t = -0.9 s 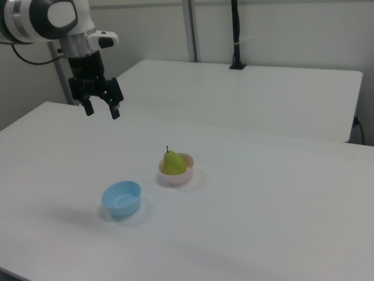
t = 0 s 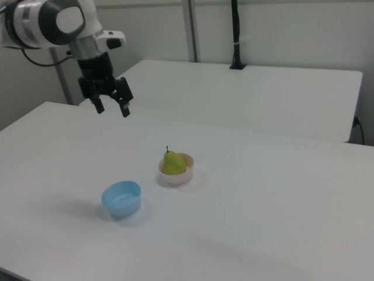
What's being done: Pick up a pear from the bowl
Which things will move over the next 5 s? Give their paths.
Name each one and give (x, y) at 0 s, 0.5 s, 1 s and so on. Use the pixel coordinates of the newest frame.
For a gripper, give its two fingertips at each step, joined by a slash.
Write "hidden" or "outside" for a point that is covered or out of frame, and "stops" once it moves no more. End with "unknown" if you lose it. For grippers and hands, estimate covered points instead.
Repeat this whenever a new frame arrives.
green pear: (174, 163) (174, 163) (174, 163) (174, 163) (175, 161) (176, 158) (186, 161) (204, 168) (222, 175) (231, 179) (231, 179)
gripper: (127, 116)/(103, 113) (160, 128)/(136, 125) (177, 151)/(155, 148) (183, 160)/(162, 157) (183, 165)/(167, 162) (183, 163)/(168, 161) (181, 147)/(166, 145) (206, 149)/(190, 146) (235, 172)/(219, 168) (244, 176)/(221, 171) (215, 144)/(192, 140)

